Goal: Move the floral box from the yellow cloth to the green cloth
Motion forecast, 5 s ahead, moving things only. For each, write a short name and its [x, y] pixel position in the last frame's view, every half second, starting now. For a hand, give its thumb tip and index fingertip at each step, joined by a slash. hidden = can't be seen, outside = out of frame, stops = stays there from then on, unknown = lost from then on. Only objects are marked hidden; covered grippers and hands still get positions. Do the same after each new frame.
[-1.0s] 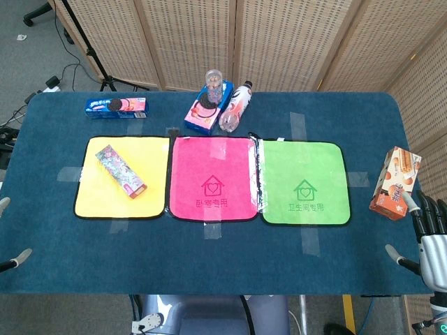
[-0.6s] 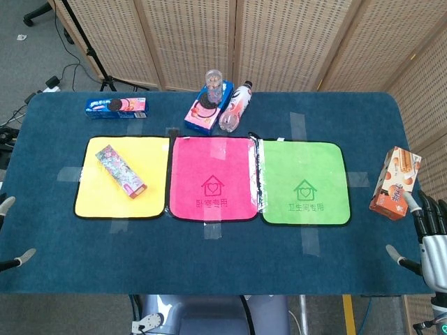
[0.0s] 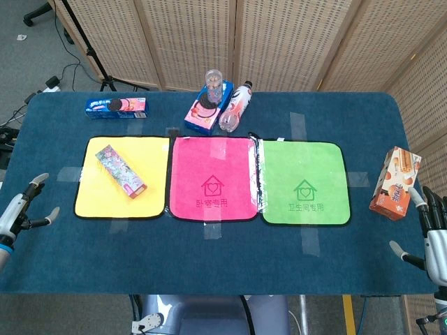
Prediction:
floral box: [122, 172] [122, 172] [122, 172] [136, 172] [154, 177] [176, 180] [194, 181] [213, 183] [227, 184] stops
left robot hand: [58, 209]/[47, 175] [83, 177]/[75, 153] [103, 172]/[94, 150] [132, 170]/[123, 147] [159, 174]/[149, 149] [183, 177]/[173, 150] [203, 178]/[192, 152] [222, 181]/[212, 154] [238, 180]/[229, 154] [219, 169]/[211, 138] [143, 160]/[137, 125]
right robot hand: [391, 242]/[410, 188] [392, 241]/[411, 187] [395, 239]/[417, 185] [398, 238]/[420, 184] [399, 238]/[421, 184] [400, 237]/[423, 183] [401, 236]/[426, 182] [403, 235]/[428, 181] [404, 234]/[430, 180] [401, 235]/[424, 181] [378, 227]/[386, 172]

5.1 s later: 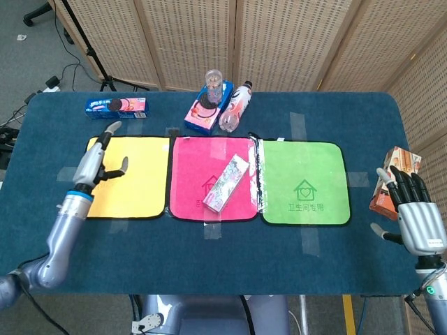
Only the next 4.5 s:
floral box: [226, 184] [226, 184] [226, 184] [226, 184] [229, 182] [243, 176] [273, 169] [298, 166] [307, 166] [309, 166]
left robot hand: [126, 158]/[120, 123] [47, 180]/[31, 144] [21, 191]/[0, 158] [19, 191]/[0, 158] [20, 191]/[0, 158] [23, 193]/[4, 157] [28, 194]/[11, 157] [29, 194]/[13, 157] [29, 194]/[13, 157] [25, 200]/[4, 162]
right robot hand: [372, 225]/[378, 170] [297, 223]/[275, 180] [227, 221]/[202, 205] [215, 211]/[189, 196] [222, 204]/[199, 193] [246, 192]/[225, 186] [279, 180]/[262, 173] [305, 178]/[286, 173] [312, 185]/[292, 179] [312, 196]/[295, 174]

